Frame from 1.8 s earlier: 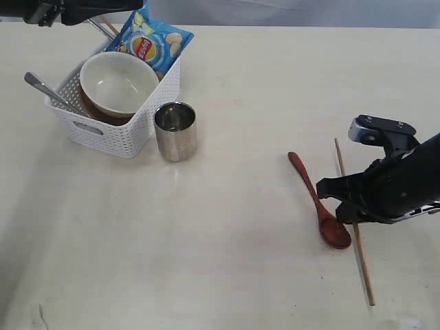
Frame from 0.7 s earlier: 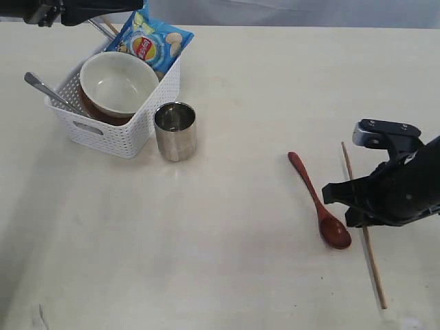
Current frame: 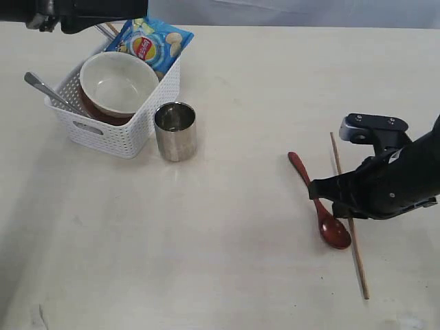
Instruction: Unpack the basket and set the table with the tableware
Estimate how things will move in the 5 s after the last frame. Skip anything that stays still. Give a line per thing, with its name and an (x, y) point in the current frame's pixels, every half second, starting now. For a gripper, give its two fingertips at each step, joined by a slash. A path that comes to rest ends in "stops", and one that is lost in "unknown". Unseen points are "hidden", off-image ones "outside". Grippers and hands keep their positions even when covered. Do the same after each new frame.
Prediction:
wooden chopstick: (349, 216) (348, 230) (358, 194) (357, 187) (347, 200) (344, 203) stops
red wooden spoon: (322, 208) (315, 209) stops
robot's left gripper: outside/(150, 3) outside/(150, 5) outside/(150, 8) outside/(150, 8) outside/(150, 8) outside/(149, 7) outside/(132, 2) (62, 14)/(100, 15) outside/(39, 18) outside/(11, 56) (9, 86)/(58, 78)
robot's right gripper: (338, 213)/(342, 213) (353, 223)/(356, 223) (339, 187)/(342, 188) (347, 191)/(350, 191) (336, 188)/(359, 189) (326, 132)/(349, 131) (350, 82)/(373, 79) (405, 55)/(429, 53) stops

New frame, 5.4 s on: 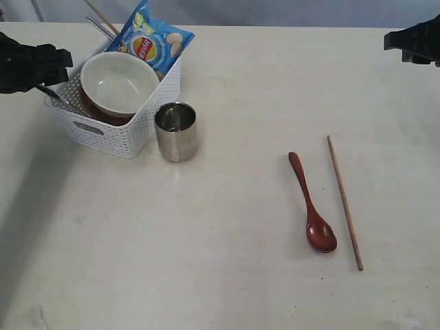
steel fork: (66, 103) (68, 101) (65, 92) (50, 70) (34, 52) (76, 78) (118, 103) (173, 182) (175, 227) (167, 253) (166, 249)
robot's left gripper: (20, 86)/(66, 77) (40, 83)/(51, 80) (39, 49)/(40, 49) (23, 13)/(24, 13) outside outside (117, 21)/(119, 21) (196, 89)/(197, 89) (192, 149)/(193, 149) (179, 167)/(180, 166) (176, 179)/(177, 179)
robot's right gripper: (403, 55)/(428, 55) (403, 55)/(428, 54) (403, 55)/(428, 54) (404, 54)/(428, 53) (404, 53)/(428, 52) (404, 53)/(428, 52) (404, 53)/(428, 52) (398, 56)/(422, 55) (383, 56)/(406, 53) stops

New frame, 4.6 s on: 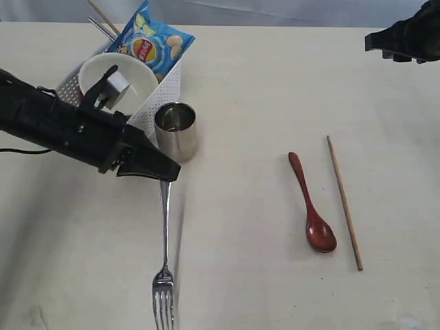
steel fork: (165, 257) (166, 247) (167, 237) (168, 226) (166, 225) (164, 232) stops
robot's left gripper: (179, 173)/(179, 173) (175, 177)/(176, 177) (171, 169)/(172, 169) (177, 160)/(178, 160) (177, 160)/(178, 160) (171, 166)/(180, 163) (172, 185)/(180, 184) (107, 77)/(121, 78) outside (82, 26)/(106, 16) (93, 29)/(111, 20)

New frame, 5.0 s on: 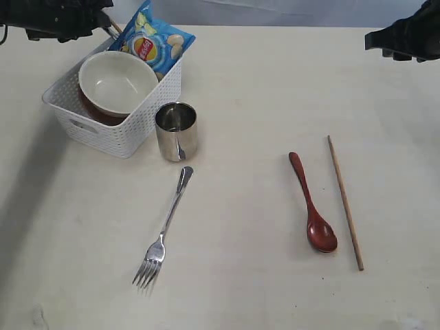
steel table knife: (124, 45) (122, 43) (125, 40) (126, 35) (126, 27) (123, 20) (123, 12) (130, 5) (143, 11) (161, 25) (178, 31)
wooden chopstick: (124, 36) (121, 36) hidden hidden hidden (142, 31) stops
blue bag of chips: (151, 43) (148, 41) (144, 40) (141, 40) (140, 39) (137, 39) (135, 42) (131, 42) stops
robot's left gripper: (93, 29)/(111, 20) (97, 23)/(104, 19) (100, 23)/(106, 19) outside outside outside outside outside outside outside outside
robot's right gripper: (384, 51)/(407, 48) (384, 50)/(408, 47) (384, 50)/(408, 47) (384, 50)/(408, 47) (384, 49)/(408, 47) (384, 49)/(408, 47) (400, 11)/(426, 9) outside outside outside outside

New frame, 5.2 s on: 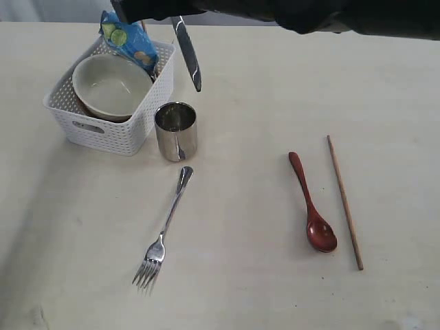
steel fork: (164, 232) (164, 232) (164, 232) (164, 232) (164, 231) (165, 231) (173, 232) stops
steel table knife: (182, 33) (190, 33) (170, 109) (149, 185) (132, 240) (140, 247) (148, 248) (147, 239) (148, 229) (144, 229) (143, 231)
robot's right gripper: outside outside outside (143, 144)/(151, 146) (126, 218)/(133, 220) (140, 235)/(148, 237) (134, 218)/(142, 219) (139, 209)/(147, 212) (144, 208)/(152, 209) (138, 204)/(146, 206) (138, 208)/(146, 210)

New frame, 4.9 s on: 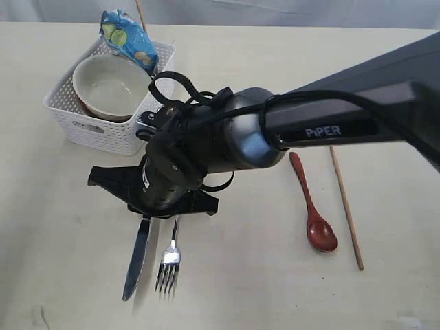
wooden chopstick: (145, 31) (145, 31) (145, 31) (145, 31) (145, 31) (145, 31) (146, 30) (150, 16) (157, 6) (158, 9) (159, 12)
robot's right gripper: (138, 208)/(145, 210) (132, 207)/(153, 212) (145, 150)/(169, 154) outside (276, 1)/outside outside outside outside outside outside outside

